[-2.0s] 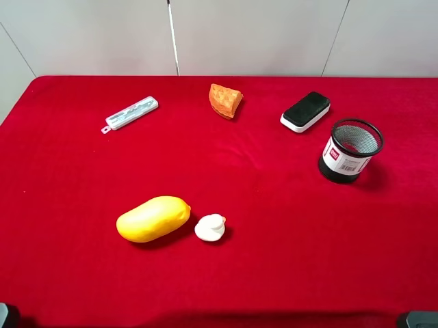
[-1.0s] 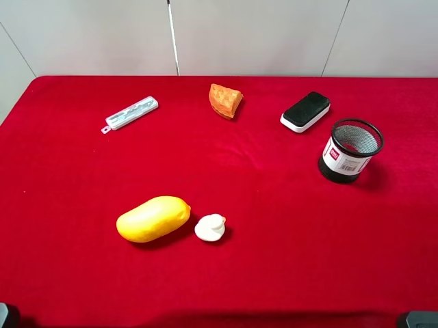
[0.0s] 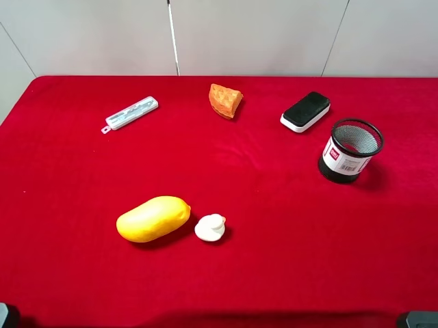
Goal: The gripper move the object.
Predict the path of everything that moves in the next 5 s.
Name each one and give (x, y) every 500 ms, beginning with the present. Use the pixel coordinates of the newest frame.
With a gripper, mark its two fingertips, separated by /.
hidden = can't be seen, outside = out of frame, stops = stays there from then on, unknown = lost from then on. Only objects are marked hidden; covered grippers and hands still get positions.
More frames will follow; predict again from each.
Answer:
black robot gripper: outside outside outside outside outside outside (46, 91)/(6, 73) (88, 88)/(39, 70) (114, 106)/(76, 84) (134, 119)/(116, 104) (147, 123)/(125, 106)

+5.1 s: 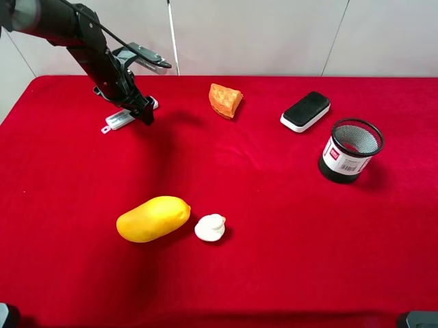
clear plastic compass case: (131, 114) (131, 114) (131, 114) (131, 114) (131, 114) (131, 114) (131, 114) (132, 113) (148, 102) (170, 87) (214, 78)
black robot gripper: (149, 124)/(127, 107) (143, 122)/(121, 105) (144, 127)/(125, 109) (145, 124)/(125, 107) (143, 123)/(127, 108) (137, 120)/(129, 111) (137, 120)/(129, 111) (136, 119)/(129, 109) (152, 108)/(145, 98) (174, 94)/(168, 84) (216, 87)/(211, 75)

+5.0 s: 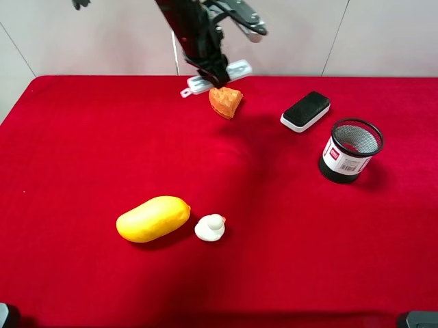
clear plastic compass case: (218, 78) (256, 104) (270, 124) (270, 139) (270, 150) (270, 153) (270, 153) (271, 153) (271, 154) (270, 158) (270, 158)
black robot gripper: (220, 87)/(215, 74) (259, 114)/(254, 100) (276, 138)/(270, 121) (276, 153)/(272, 136) (276, 164)/(272, 147) (276, 167)/(272, 150) (276, 167)/(272, 150) (276, 167)/(273, 150) (276, 168)/(276, 151) (277, 171)/(284, 155) (278, 168)/(287, 153)

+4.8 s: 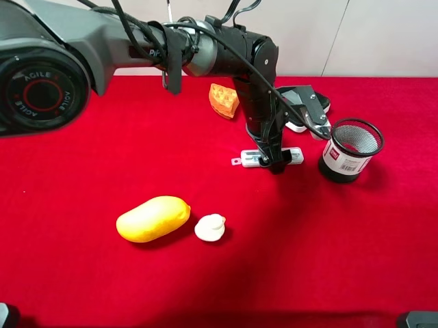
black robot gripper: (278, 173)/(287, 157) (276, 161)/(286, 146) (244, 129)/(260, 106) (212, 96)/(230, 66) (116, 123)/(123, 85) (25, 183)/(10, 150) outside outside outside outside outside

